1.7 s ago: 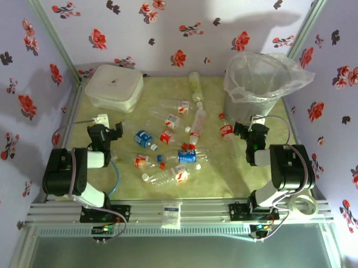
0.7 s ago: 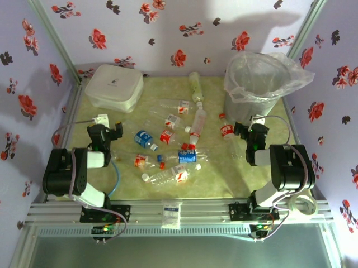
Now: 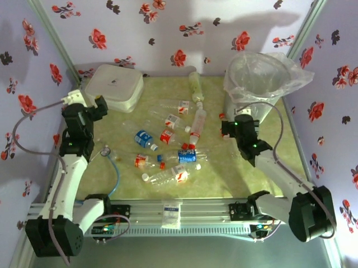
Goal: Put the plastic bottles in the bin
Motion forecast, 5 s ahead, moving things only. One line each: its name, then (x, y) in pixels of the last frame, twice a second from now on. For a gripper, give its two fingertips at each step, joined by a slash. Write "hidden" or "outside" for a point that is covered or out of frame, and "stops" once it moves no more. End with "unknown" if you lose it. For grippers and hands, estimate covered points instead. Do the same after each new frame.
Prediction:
clear cola bottle with red label: (230, 138) (230, 139) (229, 139) (229, 138) (231, 135) (232, 136) (230, 138) (229, 132) (232, 125) (250, 158) (251, 172)
robot's left gripper: (75, 106)/(98, 98) (94, 111)/(115, 106) (98, 111)/(119, 107) (99, 111)/(120, 108) (100, 111)/(121, 107) (101, 110)/(122, 106) (103, 112)/(123, 108) (102, 113)/(122, 109) (101, 114)/(121, 109) (102, 114)/(122, 110) (105, 116)/(124, 111)
robot's right gripper: (229, 121)/(250, 121) (215, 125)/(232, 121) (218, 125)/(230, 120) (220, 122)/(224, 121) (222, 91)/(226, 90) (216, 122)/(228, 117) (216, 129)/(226, 122) (218, 127)/(226, 122) (217, 83)/(229, 80) (247, 51)/(258, 52) (245, 130)/(258, 134)

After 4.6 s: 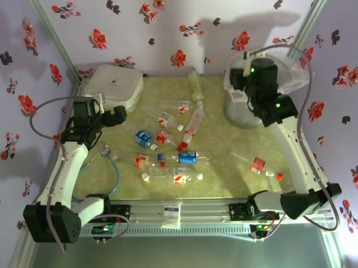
clear cola bottle with red label: (253, 164) (251, 174) (248, 184) (244, 191) (234, 185) (225, 180) (218, 172) (234, 127) (257, 71) (261, 69) (255, 82)
robot's left gripper: (102, 114)/(122, 110) (105, 116)/(124, 111) (106, 116)/(125, 111) (107, 116)/(126, 112) (107, 117)/(126, 112) (108, 117)/(126, 112) (107, 117)/(126, 112) (106, 117)/(125, 112) (106, 117)/(125, 112) (107, 118)/(125, 113) (108, 119)/(126, 114)
robot's right gripper: (237, 69)/(248, 69) (247, 138)/(264, 146) (238, 163)/(255, 178) (228, 166)/(243, 181) (219, 134)/(237, 145) (211, 164)/(229, 174) (215, 166)/(225, 172) (217, 127)/(226, 130) (276, 50)/(286, 56) (269, 55)/(277, 60) (255, 61)/(275, 68)

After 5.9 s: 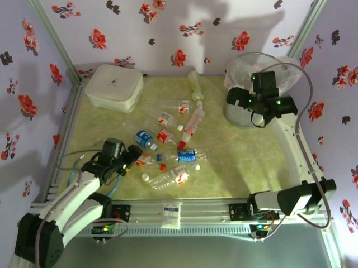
clear cola bottle with red label: (251, 96) (251, 96) (251, 96) (251, 96) (251, 96) (251, 96) (251, 96) (250, 96) (246, 101) (235, 112) (232, 116)
clear bottle with orange label: (138, 159) (142, 145) (146, 131) (164, 121) (185, 108) (204, 93) (275, 44) (265, 69) (258, 89) (249, 101) (248, 107)
grey bin with plastic liner: (256, 89) (256, 89) (256, 89) (256, 89) (256, 89) (256, 89) (256, 89) (255, 90) (252, 95) (242, 106) (239, 110)
robot's left gripper: (131, 164)/(140, 152) (135, 159)/(143, 148) (139, 140)/(145, 132) (162, 119)/(167, 113) (173, 118)/(179, 112) (154, 113)/(162, 102) (138, 133)/(149, 121) (136, 137)/(147, 125) (137, 140)/(149, 129) (155, 97)/(167, 91) (198, 92)/(209, 91)
robot's right gripper: (232, 97)/(253, 104) (232, 109)/(252, 116) (229, 109)/(248, 116) (179, 129)/(193, 127) (177, 127)/(185, 126) (201, 104)/(209, 104) (270, 50)/(282, 53) (257, 72)/(267, 73) (250, 89)/(258, 90) (237, 104)/(246, 103) (234, 111)/(252, 110)

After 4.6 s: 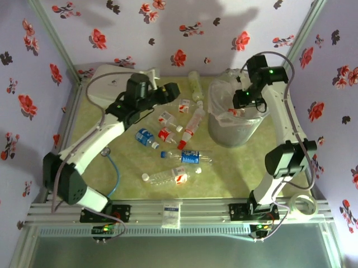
clear cola bottle with red label: (233, 114) (232, 117) (232, 119) (233, 120) (236, 125) stops
clear bottle with orange label: (247, 103) (248, 108) (249, 111) (249, 112) (252, 118) stops
grey bin with plastic liner: (239, 108) (239, 111) (238, 113) (239, 114) (244, 119) stops
robot's left gripper: (167, 91)/(178, 88) (200, 93)/(211, 92) (205, 92)/(212, 91) (211, 94)/(214, 93) (214, 104)/(217, 104) (212, 104)/(218, 103) (212, 90)/(221, 92) (213, 98)/(220, 100) (211, 97)/(218, 99) (211, 97)/(218, 98) (199, 87)/(214, 90)
robot's right gripper: (237, 106)/(245, 105) (235, 109)/(256, 108) (257, 98)/(271, 101) (245, 90)/(255, 95) (240, 92)/(247, 96) (247, 85)/(247, 86) (246, 68)/(246, 68) (238, 71)/(238, 71) (252, 73)/(269, 79) (272, 85)/(290, 94) (277, 72)/(297, 82)

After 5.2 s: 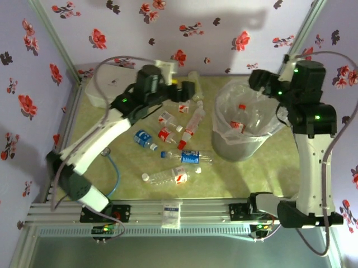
blue-label bottle with white cap: (140, 136) (140, 136) (138, 136) (136, 123) (167, 110) (178, 111) (218, 96) (262, 93) (250, 113) (245, 126) hidden
robot's left gripper: (176, 82)/(194, 85) (126, 137)/(143, 128) (134, 140)/(144, 133) (133, 123)/(142, 118) (167, 112)/(174, 113) (178, 114)/(184, 117) (174, 109)/(186, 115) (157, 119)/(174, 118) (161, 130)/(179, 133) (160, 144)/(176, 155) (166, 161)/(178, 177)
robot's right gripper: (255, 75)/(276, 81) (211, 104)/(231, 100) (221, 111)/(241, 109) (212, 107)/(230, 106) (177, 93)/(191, 96) (174, 92)/(182, 94) (210, 74)/(218, 76) (266, 71)/(280, 74) (245, 92)/(259, 93) (252, 85)/(272, 88) (247, 89)/(265, 93)

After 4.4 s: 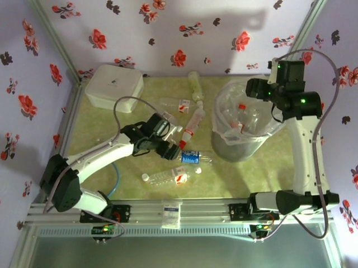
large clear bottle with white and red label: (174, 176) (175, 175) (176, 175) (177, 175) (175, 139) (177, 128) (178, 117) (215, 83) (242, 84) (238, 103) (245, 94)
robot's left gripper: (160, 141)/(176, 151) (165, 158)/(177, 173) (166, 170)/(176, 186) (171, 170)/(177, 180) (169, 140)/(176, 146) (171, 120)/(179, 123) (173, 120)/(180, 123) (158, 117)/(176, 124) (156, 132)/(174, 140) (157, 135)/(175, 142) (158, 135)/(176, 143)
robot's right gripper: (252, 86)/(271, 89) (247, 88)/(266, 92) (246, 92)/(264, 97) (248, 92)/(267, 96) (219, 96)/(234, 99) (180, 102)/(194, 103) (178, 101)/(185, 102) (212, 66)/(219, 68) (256, 64)/(265, 66) (234, 91)/(241, 93) (243, 79)/(250, 81)

